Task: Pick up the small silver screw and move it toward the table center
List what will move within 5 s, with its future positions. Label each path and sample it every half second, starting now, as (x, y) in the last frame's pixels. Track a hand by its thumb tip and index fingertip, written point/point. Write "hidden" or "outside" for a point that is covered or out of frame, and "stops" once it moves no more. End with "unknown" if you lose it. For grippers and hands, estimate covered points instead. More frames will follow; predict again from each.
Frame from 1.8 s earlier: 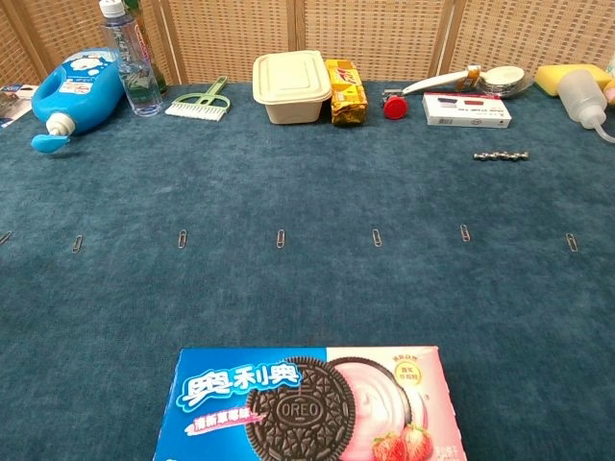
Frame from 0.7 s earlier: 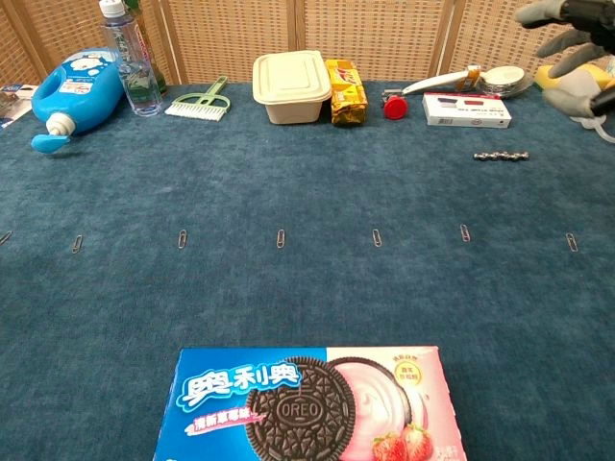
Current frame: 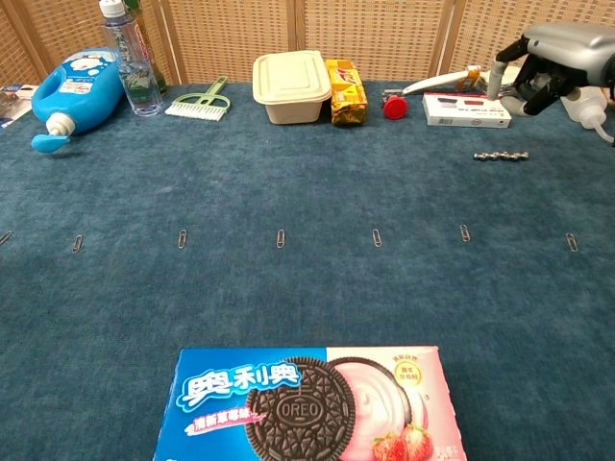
five-fingered robot hand: (504, 100)/(492, 97) (495, 125)/(482, 117) (494, 138)/(479, 122) (496, 147)/(477, 124) (499, 153)/(487, 138) (498, 155)/(493, 145) (496, 157)/(491, 148) (493, 159)/(489, 151) (489, 160)/(485, 152) stops

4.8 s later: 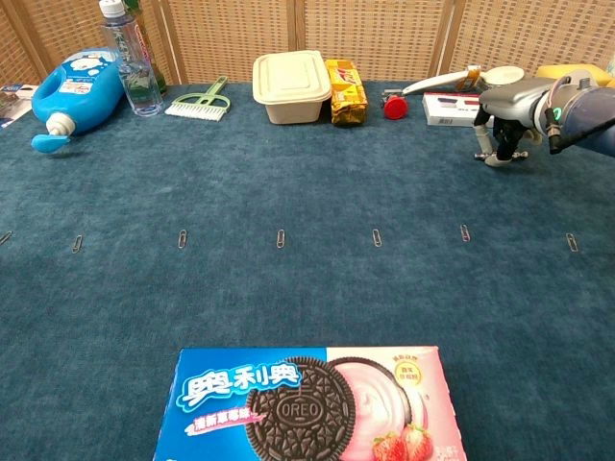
silver beaded magnetic rod (screw): (501, 156) (500, 155) (491, 144) (493, 160) (479, 192) (461, 201) (446, 204) (440, 201) (440, 208) (446, 205) (445, 165)
metal paper clip: (465, 232) (465, 232) (465, 232) (465, 232) (465, 232) (465, 232) (465, 232) (465, 232) (465, 232) (466, 226) (462, 189)
five-fingered robot hand: (487, 160)/(487, 153) (486, 158)/(487, 151) (478, 144)/(479, 135) (482, 155)/(484, 145) (469, 182)/(470, 172) (451, 191)/(452, 181) (436, 194)/(437, 184) (429, 191)/(430, 181) (430, 199)/(431, 189) (436, 195)/(437, 186) (437, 152)/(439, 142)

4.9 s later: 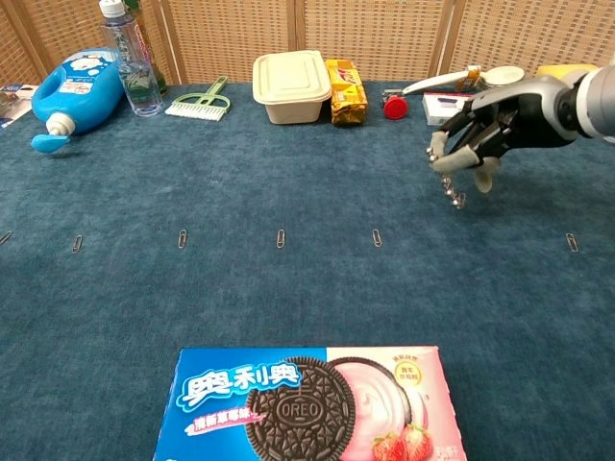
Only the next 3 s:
silver beaded magnetic rod (screw): (443, 178) (453, 113) (464, 73) (462, 153) (460, 201) stops
metal paper clip: (461, 201) (464, 141) (466, 104) (466, 153) (466, 182) stops
five-fingered robot hand: (434, 165)/(436, 156) (447, 99)/(452, 87) (461, 61)/(469, 47) (472, 51)/(474, 20) (494, 36)/(492, 1) (551, 79)/(533, 13) outside

